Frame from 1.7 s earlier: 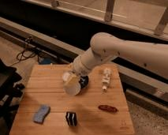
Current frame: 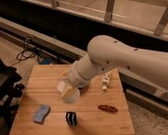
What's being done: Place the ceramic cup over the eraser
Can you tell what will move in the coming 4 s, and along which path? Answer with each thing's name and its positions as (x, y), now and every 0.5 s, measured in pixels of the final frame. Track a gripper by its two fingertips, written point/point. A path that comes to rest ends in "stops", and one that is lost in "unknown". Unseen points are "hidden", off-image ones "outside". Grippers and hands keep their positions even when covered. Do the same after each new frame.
white ceramic cup: (68, 92) (68, 95) (71, 104) (70, 106) (69, 107) (70, 110) (73, 114) (82, 111) (92, 102)
black and white eraser: (71, 119) (71, 119) (71, 119) (71, 119) (71, 119) (71, 119) hidden hidden (85, 112)
robot's right gripper: (62, 91)/(62, 90) (62, 94)/(62, 92) (66, 101)/(66, 99) (65, 105)/(65, 104) (63, 112)/(62, 101) (65, 114)/(63, 97) (68, 118)/(66, 96) (70, 121)/(67, 96) (68, 121)/(64, 97)

